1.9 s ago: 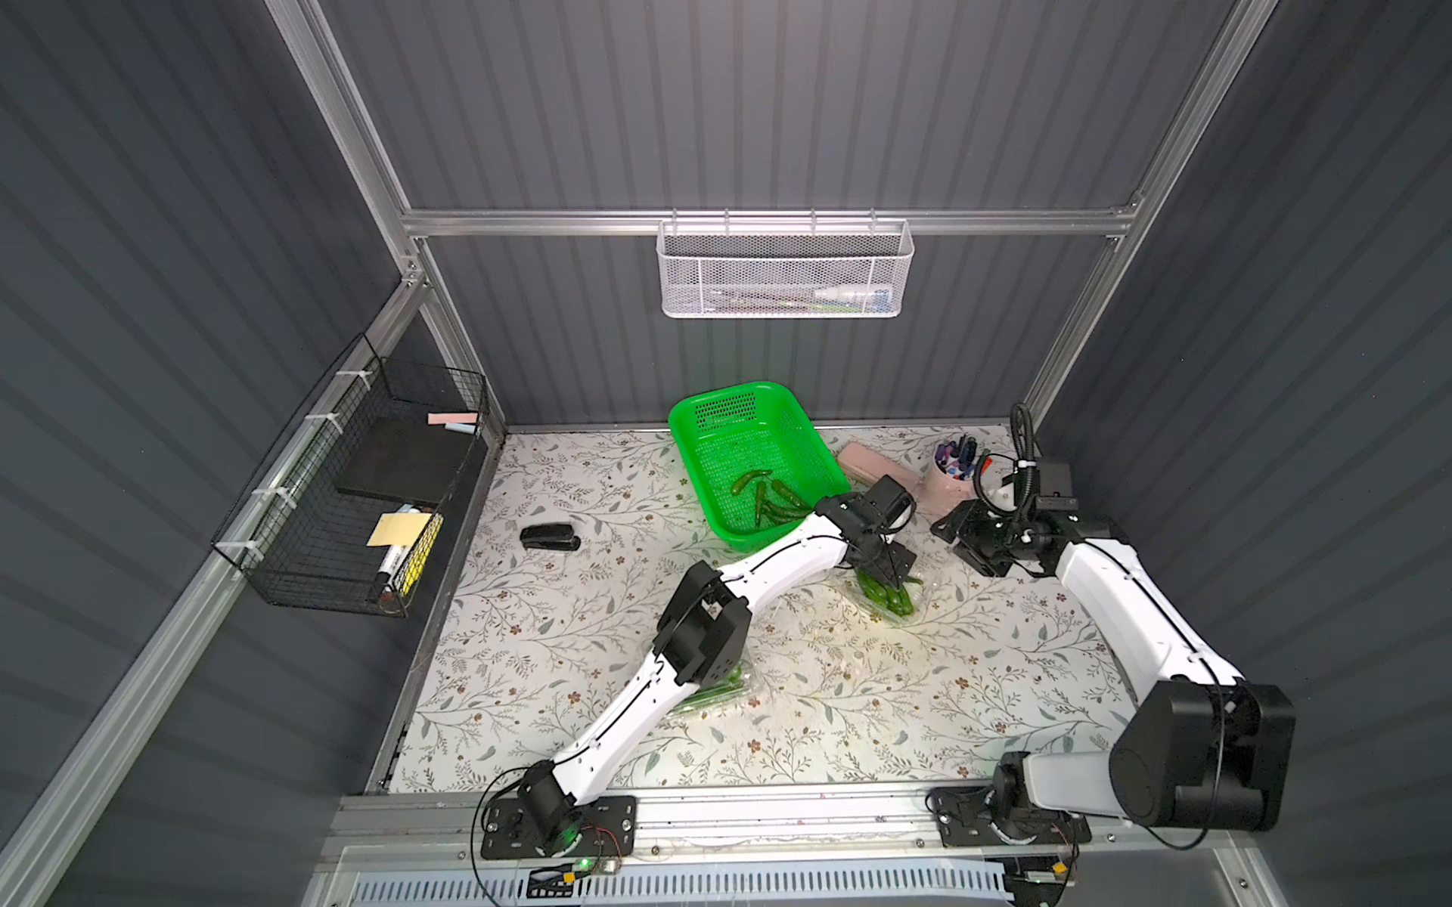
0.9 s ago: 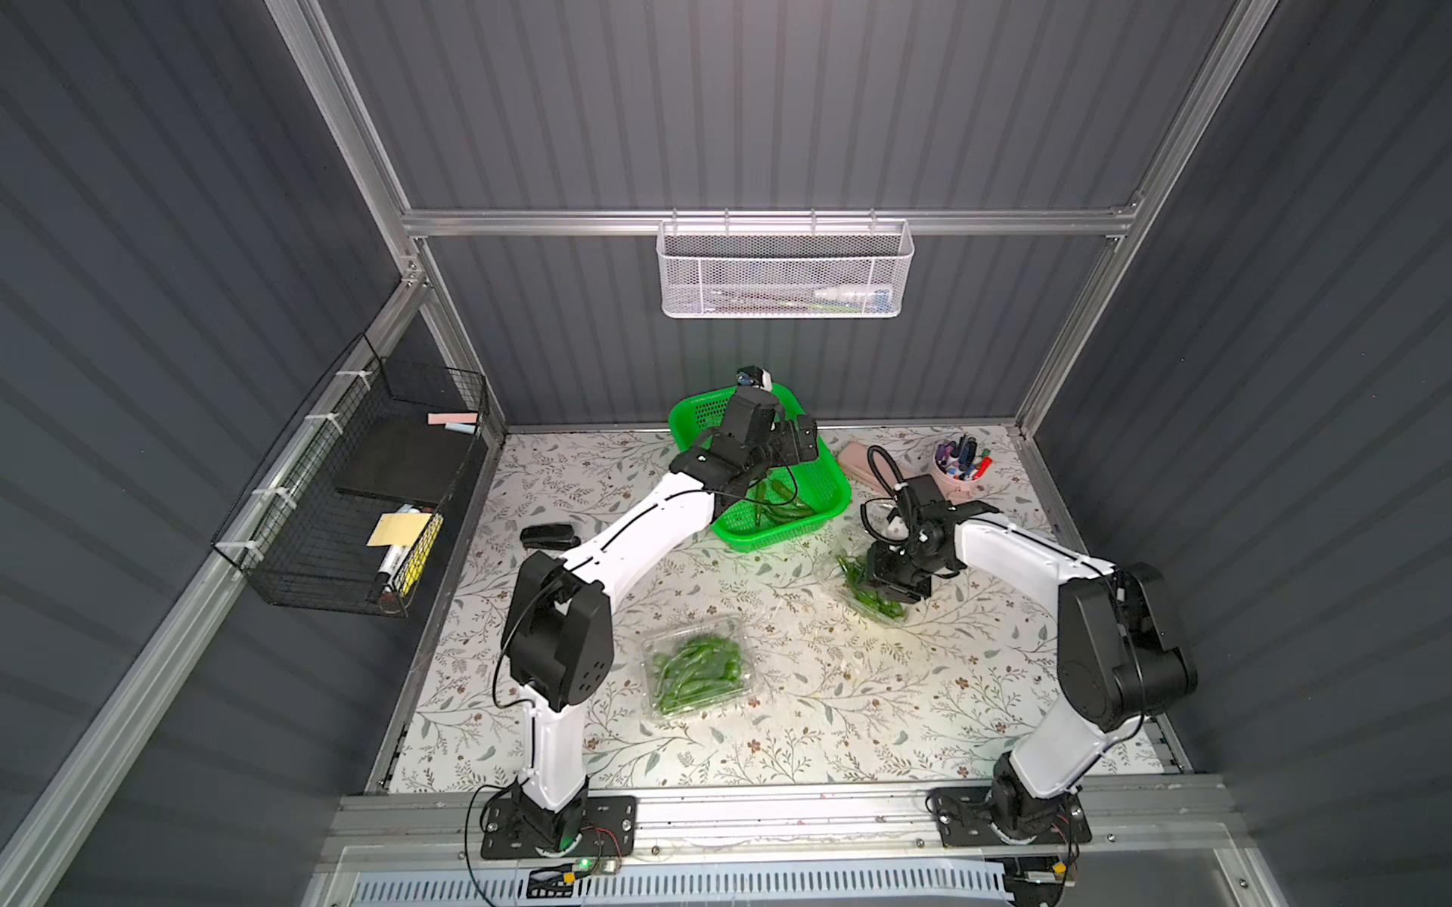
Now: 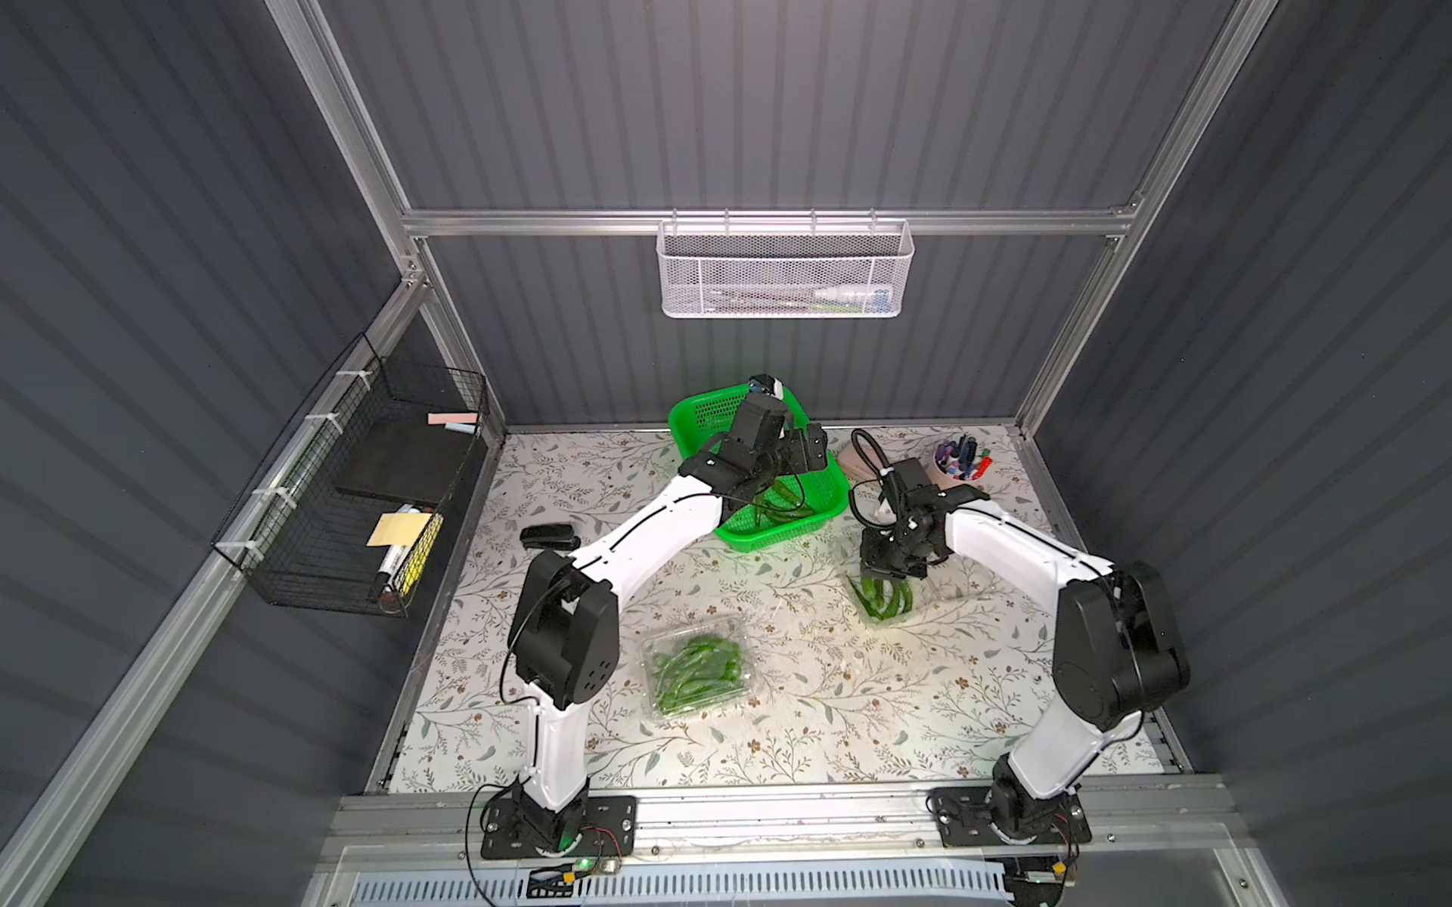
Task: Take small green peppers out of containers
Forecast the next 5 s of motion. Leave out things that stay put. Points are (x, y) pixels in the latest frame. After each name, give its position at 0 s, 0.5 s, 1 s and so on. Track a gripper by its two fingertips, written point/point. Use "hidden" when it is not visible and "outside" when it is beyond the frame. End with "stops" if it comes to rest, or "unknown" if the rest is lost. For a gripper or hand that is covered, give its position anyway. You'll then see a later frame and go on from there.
small green pepper: (883, 594) (869, 512) (864, 515) (877, 570) (880, 596) (882, 594) (878, 589) stops
small green pepper: (887, 594) (874, 508) (869, 508) (881, 568) (887, 596) (887, 595) (886, 592) (883, 592) (880, 520) (798, 481) (785, 463)
robot's left gripper: (776, 444)/(827, 437) (777, 453)/(827, 445) (773, 457)/(822, 449) (775, 458)/(825, 450) (776, 457)/(825, 449) (776, 456)/(825, 448) (777, 456)/(826, 448) (778, 456)/(827, 449) (778, 457)/(826, 448) (750, 448)/(801, 437) (878, 492)/(929, 516)
robot's right gripper: (866, 571)/(868, 571) (868, 497)/(870, 497) (865, 499)/(866, 499) (868, 582)/(872, 583) (864, 583)/(880, 587) (876, 576)/(893, 579) (879, 584)/(894, 587) (876, 587)/(885, 589) (879, 541)/(887, 543) (806, 445)/(827, 452) (935, 494)/(956, 508)

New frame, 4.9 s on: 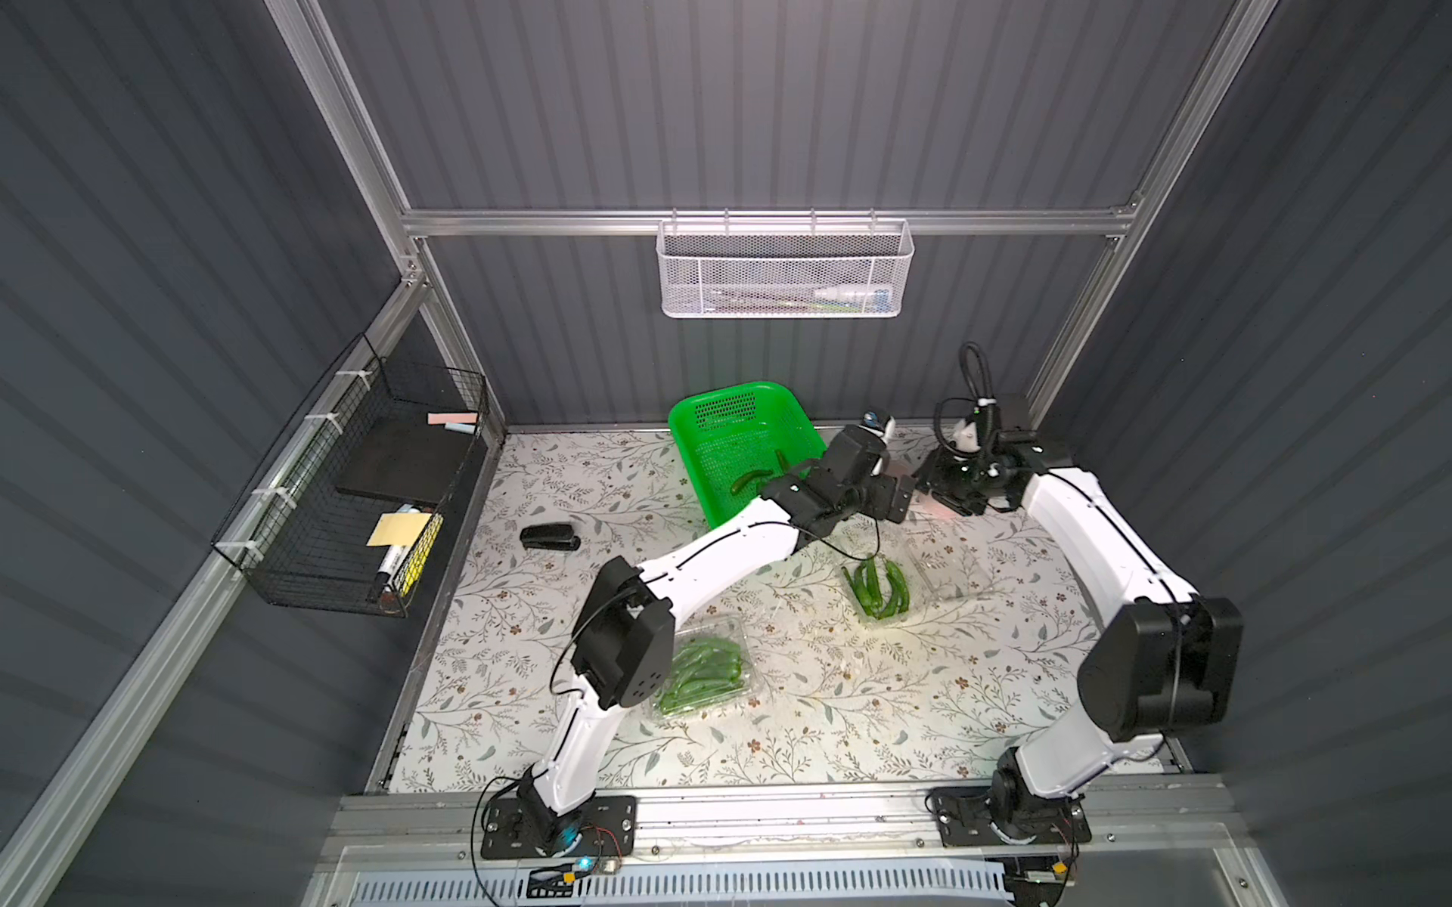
small green pepper: (871, 583) (874, 589) (876, 595) (873, 598) (871, 590) (864, 545) (779, 448) (714, 459) stops
small green pepper: (898, 585) (900, 590) (899, 595) (893, 595) (889, 581) (887, 547) (794, 448) (726, 457) stops
robot's left gripper: (859, 470)/(913, 489) (868, 556)/(907, 580) (863, 566)/(896, 586) (855, 576)/(879, 588) (865, 573)/(869, 575) (888, 524)/(892, 526) (791, 434)/(794, 434) (720, 430)/(763, 420) (715, 441)/(760, 429) stops
robot's right gripper: (910, 482)/(932, 495) (949, 517)/(965, 528) (941, 519)/(953, 527) (941, 519)/(951, 527) (941, 519)/(953, 527) (942, 519)/(953, 528) (920, 522)/(932, 529) (845, 577)/(860, 581) (848, 590)/(862, 593) (845, 611)/(861, 612) (853, 609)/(857, 609)

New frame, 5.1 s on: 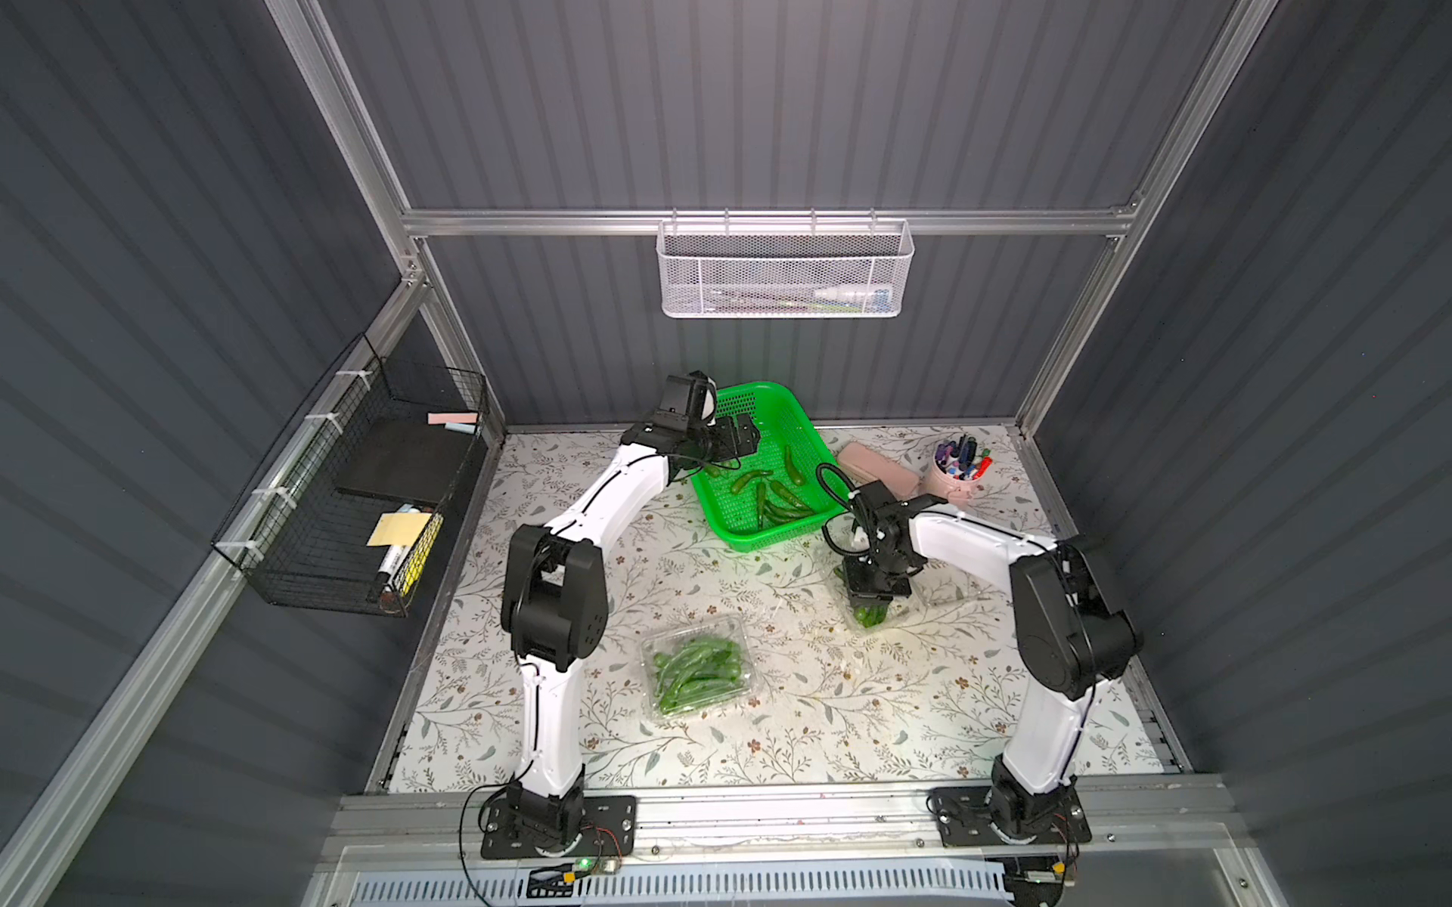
small green pepper: (862, 605) (810, 465) hidden (769, 499) (769, 499) (769, 499) (769, 499) (769, 499) (769, 499) hidden (769, 499)
small green pepper: (876, 608) (880, 596) (880, 596) (874, 607) (860, 606) (858, 607) (859, 608) (858, 608) (844, 600) hidden (728, 458)
robot's left gripper: (716, 448)/(759, 435) (721, 449)/(767, 438) (835, 494)/(885, 510) (849, 583)/(888, 612) (848, 595)/(868, 610) (842, 585)/(869, 602) (839, 580)/(862, 594) (837, 585)/(856, 598) (836, 596)/(845, 602) (856, 536)/(861, 539) (725, 426)/(772, 424)
robot's right gripper: (854, 602)/(858, 602) (795, 448)/(815, 451) (880, 482)/(904, 494) (939, 514)/(961, 531) (933, 514)/(955, 530) (933, 515)/(953, 530) (930, 517)/(948, 530) (928, 517)/(946, 530) (928, 517)/(945, 530) (912, 519)/(930, 531) (840, 568)/(860, 574)

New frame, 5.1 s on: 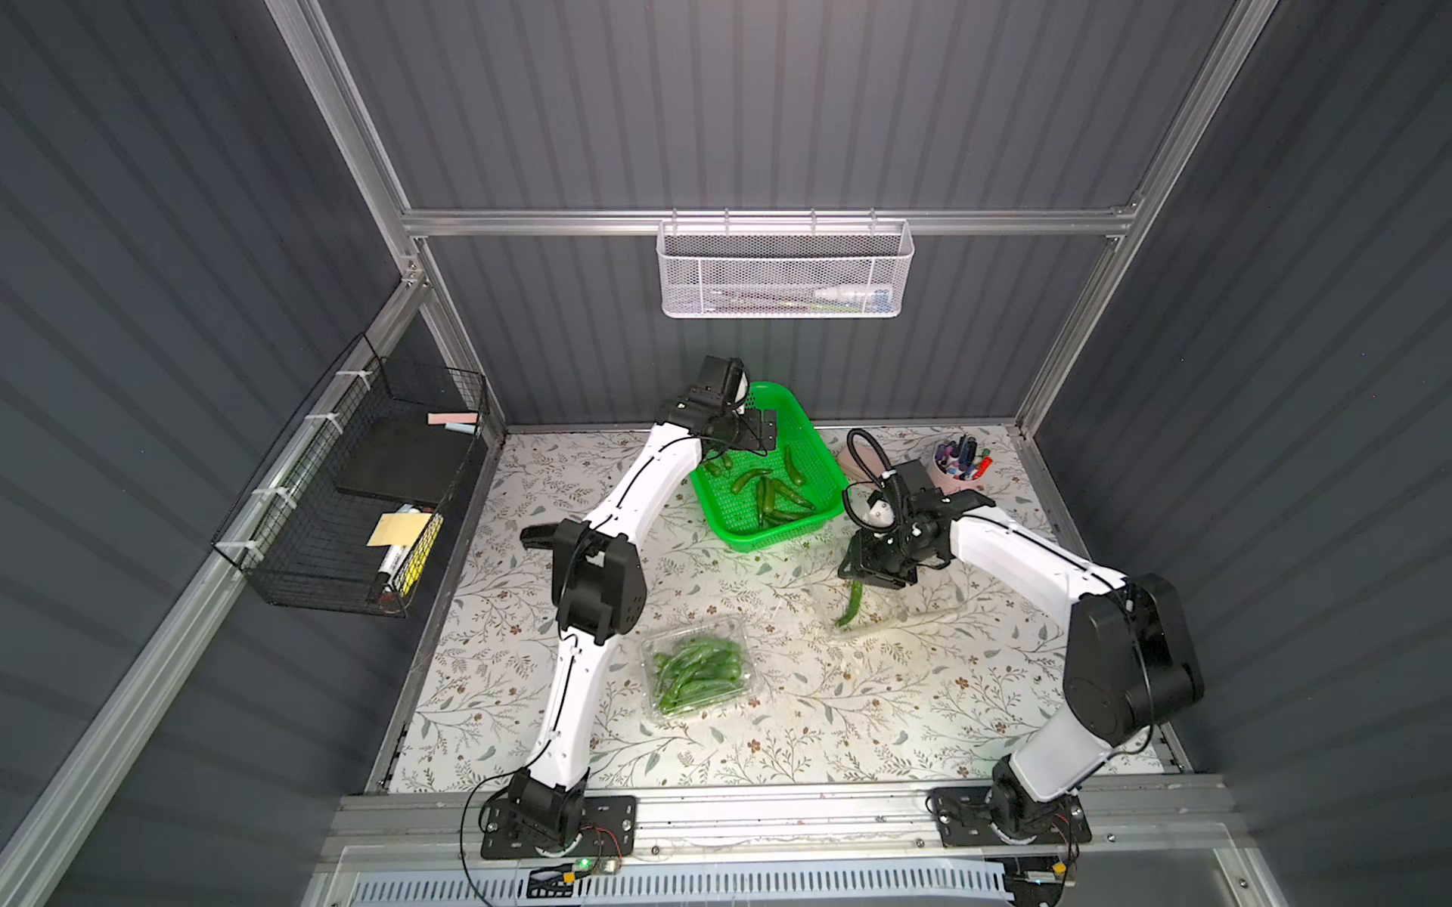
clear plastic clamshell container: (889, 594) (889, 599) (880, 600) (876, 601) (874, 601) (874, 601) (909, 605) (912, 606) stops
clear container full of green peppers: (699, 671) (699, 671) (699, 671) (699, 671) (699, 671) (699, 671) (705, 673) (726, 678) (727, 674) (736, 643) (756, 614)
small green pepper: (851, 601) (849, 608) (849, 572) (824, 534) (793, 499) (788, 484) stops
robot's left gripper: (730, 435)/(777, 434) (713, 431)/(765, 427) (672, 486)/(724, 478) (641, 515)/(691, 498) (609, 568)/(657, 539) (617, 615)/(667, 587) (647, 644)/(698, 620) (688, 623)/(735, 601) (675, 664)/(724, 640) (702, 628)/(748, 609) (714, 610)/(758, 592)
robot's right gripper: (840, 574)/(860, 580) (846, 603)/(863, 607) (848, 590)/(853, 590) (797, 451)/(813, 453) (777, 539)/(796, 537) (764, 615)/(781, 608) (827, 603)/(848, 602) (790, 637)/(806, 632) (782, 672)/(798, 670) (771, 618)/(788, 617) (809, 605)/(828, 608)

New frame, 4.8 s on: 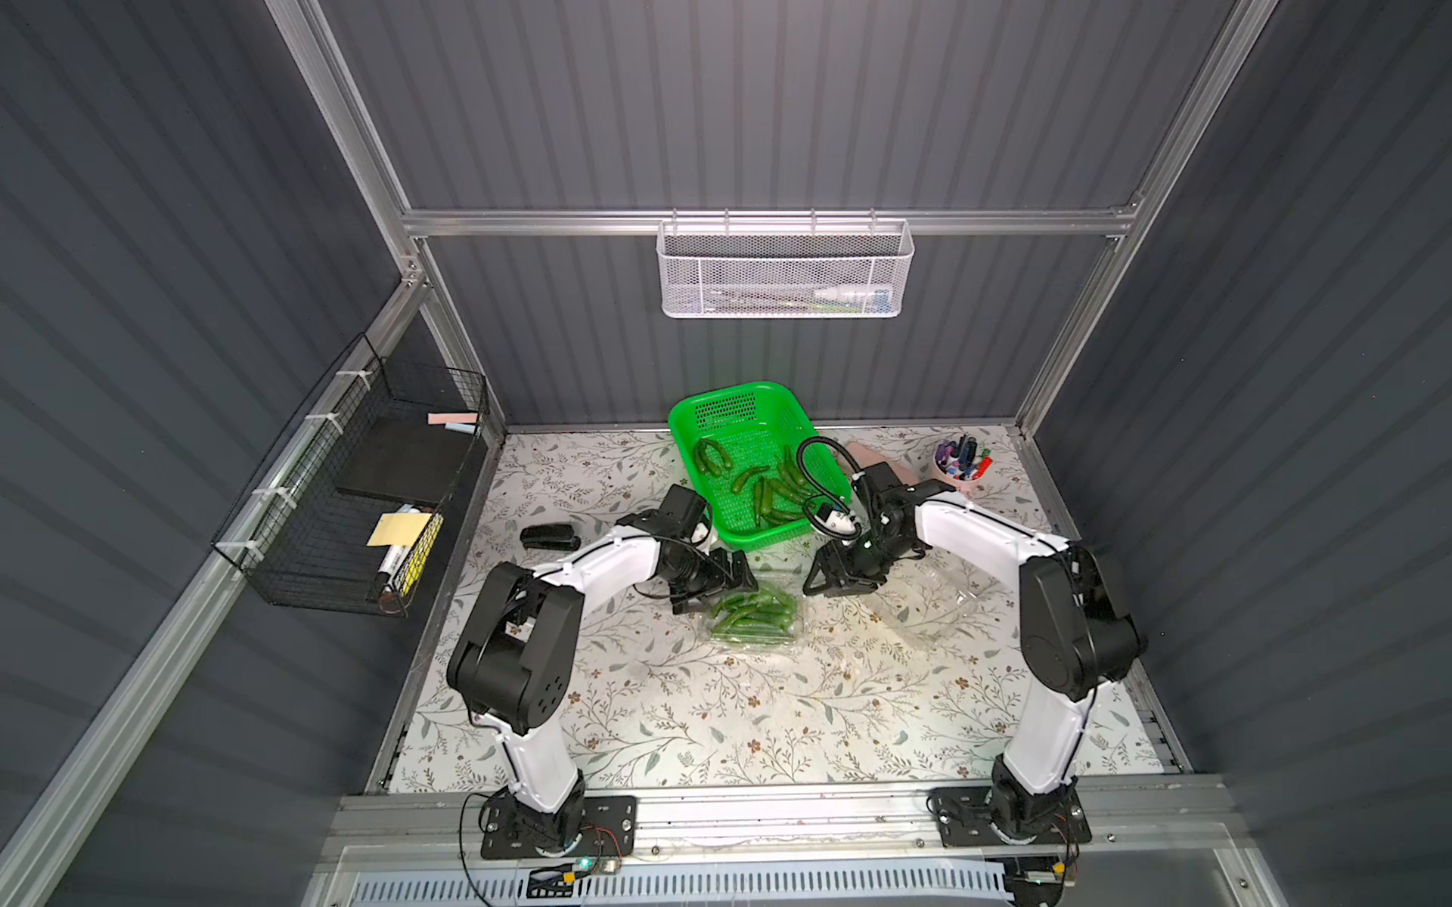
robot's left gripper: (714, 607)/(758, 589) (719, 611)/(763, 594) (721, 613)/(765, 596) (725, 612)/(770, 598) (724, 623)/(767, 612) (726, 634)/(768, 622) (702, 629)/(741, 612) (708, 641)/(744, 622) stops
robot's right gripper: (805, 592)/(824, 595) (805, 627)/(821, 634) (801, 621)/(815, 628) (805, 622)/(819, 629) (815, 603)/(832, 607) (808, 603)/(826, 606) (797, 612)/(814, 614) (784, 598)/(800, 596) (775, 608)/(790, 607) stops

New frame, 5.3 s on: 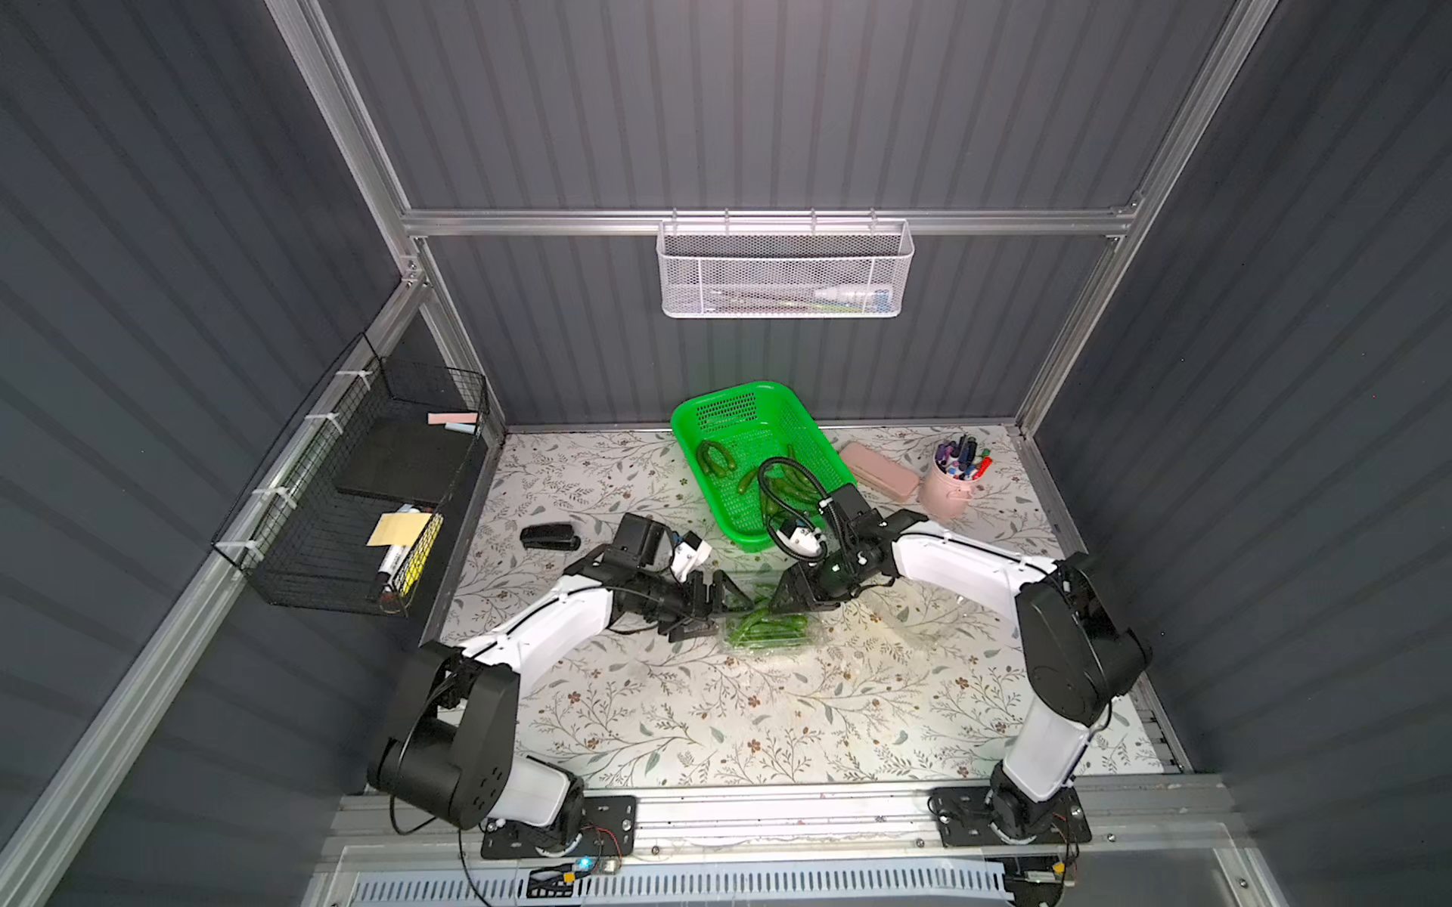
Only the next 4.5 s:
clear container full of green peppers: (769, 621) (770, 619) (771, 616) (771, 614) (768, 612) (766, 611) (763, 609) (760, 602) (751, 600) (744, 606)
robot's left gripper: (722, 628)/(755, 608) (719, 623)/(755, 605) (721, 621)/(756, 607) (724, 621)/(759, 608) (723, 622)/(759, 609) (724, 622)/(760, 610) (725, 616)/(762, 605) (718, 612)/(758, 603) (713, 595)/(755, 591) (676, 593)/(723, 585)
robot's right gripper: (770, 611)/(786, 610) (803, 592)/(823, 592) (813, 628)/(831, 633) (807, 629)/(822, 635) (812, 636)/(828, 642) (808, 634)/(822, 641) (806, 633)/(811, 636) (809, 628)/(809, 628) (811, 628)/(811, 628) (811, 606)/(811, 606)

